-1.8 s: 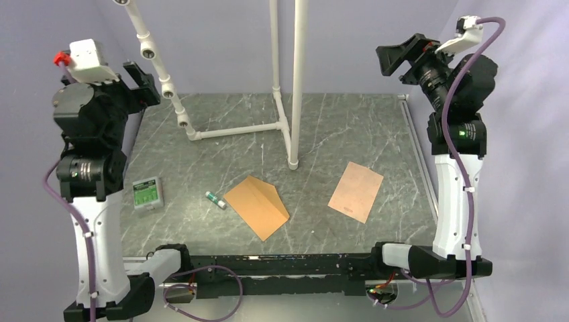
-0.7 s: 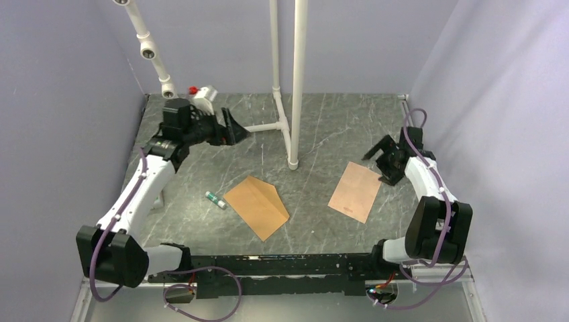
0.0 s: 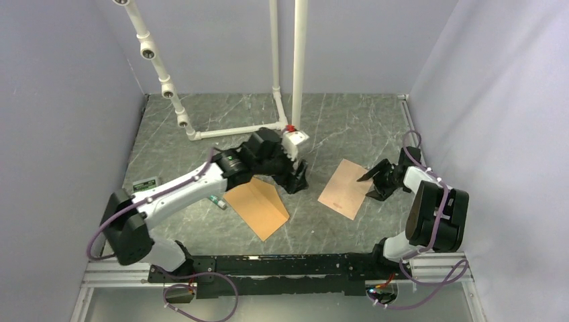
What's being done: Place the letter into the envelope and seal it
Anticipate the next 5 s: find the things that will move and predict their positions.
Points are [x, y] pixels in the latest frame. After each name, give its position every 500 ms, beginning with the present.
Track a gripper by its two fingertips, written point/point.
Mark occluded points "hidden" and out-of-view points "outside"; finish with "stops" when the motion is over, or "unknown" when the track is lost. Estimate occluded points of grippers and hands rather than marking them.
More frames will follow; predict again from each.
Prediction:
pink and cream paper letter: [346, 189] [338, 188] [334, 188] [333, 187] [333, 187] [333, 187] [333, 187] [334, 187] [331, 189] [325, 192] [317, 197]
robot's left gripper: [294, 170]/[307, 185] [325, 193]/[327, 197] [322, 199]/[322, 199] [320, 198]/[320, 198] [320, 198]/[320, 198] [318, 197]/[318, 197] [318, 197]/[318, 197] [309, 187]/[314, 193] [284, 182]/[298, 190] [278, 182]/[291, 183] [280, 190]/[291, 190]
robot's right gripper: [359, 181]/[367, 195] [354, 183]/[363, 196] [355, 162]/[364, 173] [347, 158]/[354, 166] [344, 160]/[351, 167] [363, 158]/[373, 171] [356, 185]/[364, 199] [351, 170]/[359, 181] [332, 169]/[344, 176] [327, 175]/[338, 182] [319, 178]/[328, 186]

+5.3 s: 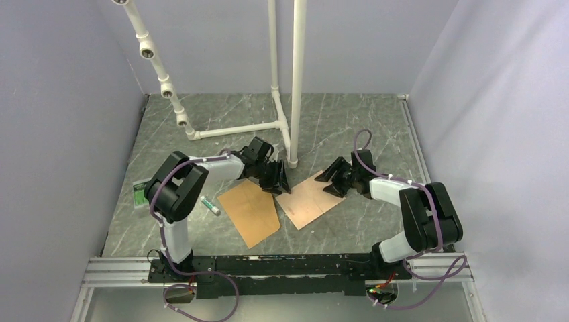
pink and cream paper letter: [310, 200] [305, 204] [304, 205] [298, 183] [285, 146] [272, 109] [263, 119] [271, 129] [279, 149] [281, 149] [287, 134]
robot's left gripper: [282, 193]/[290, 192] [284, 198]/[290, 197] [286, 198]/[286, 198] [289, 180]/[289, 180] [283, 153]/[283, 153] [251, 119]/[251, 119] [245, 105]/[245, 105] [259, 114]/[259, 114] [269, 133]/[269, 133] [270, 138]/[270, 138] [241, 105]/[260, 131]
robot's right gripper: [316, 179]/[324, 189] [311, 180]/[318, 190] [311, 180]/[318, 190] [318, 140]/[336, 148] [314, 126]/[330, 119] [302, 124]/[309, 115] [302, 110]/[310, 92] [296, 117]/[302, 94] [299, 141]/[299, 127] [297, 146]/[297, 145] [301, 129]/[301, 129]

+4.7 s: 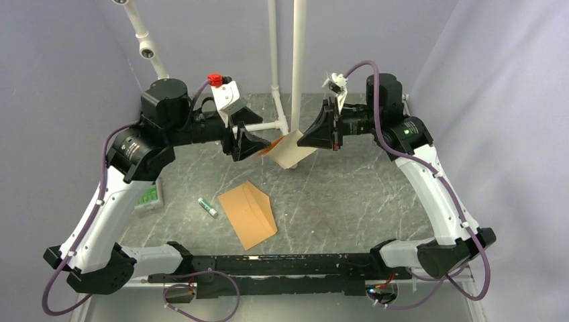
pink and cream paper letter: [286, 149] [288, 130] [287, 152] [290, 157] [292, 155] [291, 141] [294, 118] [289, 116] [275, 132] [261, 171] [260, 193]
robot's left gripper: [262, 119]/[271, 142] [225, 96]/[250, 118] [278, 130]/[284, 150] [283, 148]/[284, 155] [285, 158]/[285, 158] [278, 147]/[278, 147] [287, 123]/[287, 123] [288, 112]/[288, 112] [261, 125]/[276, 133] [230, 196]/[236, 195] [234, 214]/[239, 212]
robot's right gripper: [298, 141]/[298, 141] [301, 125]/[301, 125] [300, 140]/[300, 140] [299, 143]/[299, 143] [300, 146]/[300, 146] [308, 126]/[317, 98] [304, 113]/[305, 96] [297, 106]/[296, 103] [285, 109]/[285, 109] [257, 171]/[257, 171] [258, 191]/[258, 191]

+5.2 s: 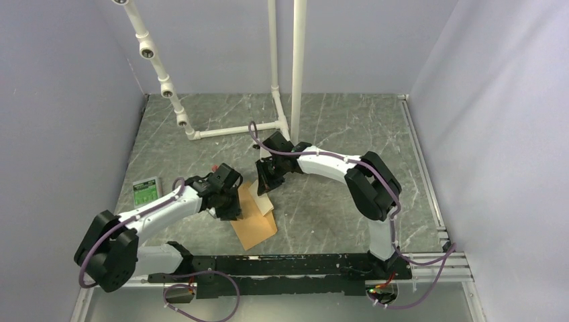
pink and cream paper letter: [261, 197] [262, 204] [261, 205] [259, 197] [257, 187] [255, 188] [256, 198] [259, 207] [261, 208] stops
orange envelope: [249, 213] [251, 214] [251, 214] [250, 214] [250, 213] [250, 213] [250, 214] [250, 214] [254, 214] [260, 212] [261, 212]
robot's right gripper: [259, 194]/[259, 194] [263, 200]/[263, 200] [260, 200]/[260, 200] [261, 194]/[261, 194] [256, 184]/[256, 184] [254, 184]/[254, 184] [255, 196]/[256, 196] [254, 207]/[254, 207] [254, 205]/[263, 204] stops

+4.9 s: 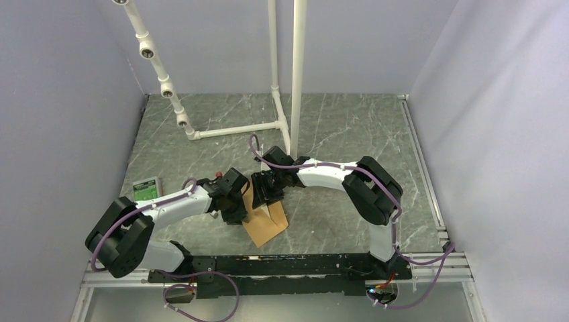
green and white glue stick: [207, 207] [207, 207] [207, 207] [207, 207] [207, 207] [207, 207] [207, 207] [213, 189] [222, 167] [224, 164] [233, 166]
white glue stick cap: [214, 213] [214, 213] [214, 213] [214, 213] [214, 213] [214, 213] [214, 213] [220, 195] hidden hidden hidden
robot's left gripper: [241, 222]/[246, 221] [241, 222]/[246, 221] [242, 222]/[245, 221] [242, 221]/[246, 221] [231, 204]/[240, 202] [197, 213]/[214, 201] [200, 212]/[209, 205] [214, 186]/[215, 186] [224, 168]/[225, 167] [224, 163]/[225, 161] [221, 165]/[239, 155]
robot's right gripper: [254, 207]/[263, 205] [260, 202]/[269, 200] [254, 203]/[263, 201] [252, 203]/[260, 202] [260, 169]/[268, 167] [266, 168]/[275, 165] [266, 172]/[276, 168] [256, 174]/[269, 167] [227, 176]/[240, 165] [227, 175]/[230, 174] [238, 178]/[240, 175]

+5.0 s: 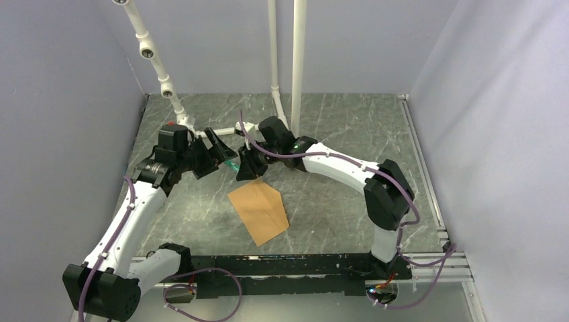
green and white glue stick: [233, 165] [242, 172] [244, 175] [248, 159] [249, 151] [249, 150] [251, 151] [244, 146] [239, 147] [239, 155] [240, 157]
white glue stick cap: hidden hidden hidden [259, 156] [258, 153] [258, 151] [260, 152] [281, 149] hidden [338, 183] [337, 185]
robot's left gripper: [218, 166]/[236, 154] [242, 169]/[249, 167] [247, 176]/[249, 175] [250, 161]/[251, 161] [250, 145]/[250, 145] [250, 146]/[249, 147] [250, 145]/[249, 146] [247, 141]/[247, 142] [240, 143]/[242, 144] [241, 152]/[243, 153] [243, 156]/[245, 156]
robot's right gripper: [237, 179]/[239, 176] [245, 182]/[246, 178] [249, 186]/[250, 182] [254, 172]/[262, 153] [257, 157]/[261, 144] [252, 154]/[253, 148] [254, 155]/[255, 148] [281, 151]/[283, 145] [323, 156]/[328, 157] [336, 186]/[341, 187] [333, 186]/[340, 187]

